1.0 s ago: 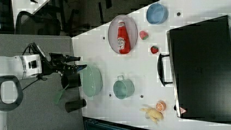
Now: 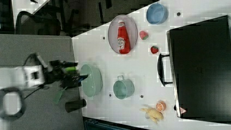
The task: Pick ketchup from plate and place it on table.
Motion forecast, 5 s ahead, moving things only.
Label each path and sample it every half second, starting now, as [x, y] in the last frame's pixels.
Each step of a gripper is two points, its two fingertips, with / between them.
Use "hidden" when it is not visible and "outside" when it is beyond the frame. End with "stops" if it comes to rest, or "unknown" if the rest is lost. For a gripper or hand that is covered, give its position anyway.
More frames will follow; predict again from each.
red ketchup bottle: [123, 39] [123, 39] [123, 39] [123, 39] [123, 39] [123, 39] [123, 38] [108, 37] [99, 41] [111, 55] [124, 69]
black robot gripper: [78, 64]/[88, 76] [101, 60]/[104, 66] [123, 56]/[119, 57] [125, 48]/[122, 49] [128, 41]/[125, 41] [129, 38]/[126, 38] [129, 38]/[126, 39] [116, 38]/[113, 39] [109, 42]/[105, 43] [121, 56]/[117, 57] [133, 71]/[130, 72]

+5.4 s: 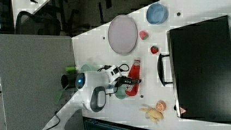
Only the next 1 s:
red ketchup bottle: [133, 79] [137, 80] [141, 81]
black robot gripper: [141, 81]/[138, 82] [120, 75]/[123, 81] [99, 70]/[108, 79]

